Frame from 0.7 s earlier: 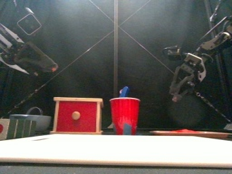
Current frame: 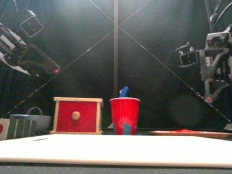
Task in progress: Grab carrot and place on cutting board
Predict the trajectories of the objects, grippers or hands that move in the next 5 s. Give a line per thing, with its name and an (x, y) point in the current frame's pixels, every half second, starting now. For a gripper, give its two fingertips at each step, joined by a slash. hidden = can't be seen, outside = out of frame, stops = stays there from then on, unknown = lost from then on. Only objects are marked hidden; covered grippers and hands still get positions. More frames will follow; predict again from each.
orange toy carrot: hidden hidden hidden hidden hidden hidden hidden hidden (193, 114) (146, 120) (139, 128)
left gripper: (58, 71)/(38, 76) (58, 71)/(38, 76) (57, 72)/(38, 76) (56, 73)/(37, 77) (55, 75)/(36, 78) (55, 75)/(36, 78) (55, 75)/(36, 78) (55, 75)/(36, 78) (56, 75)/(37, 78) (55, 77)/(36, 80) (54, 79)/(35, 81)
right gripper: (210, 101)/(207, 100) outside outside outside outside outside outside outside (187, 114)/(200, 112) (128, 116)/(150, 119) (122, 126)/(144, 128)

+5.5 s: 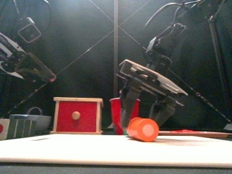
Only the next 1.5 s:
right gripper: (124, 128)/(149, 130) (128, 111)/(149, 117) (132, 94)/(149, 103) (134, 85)/(150, 96)

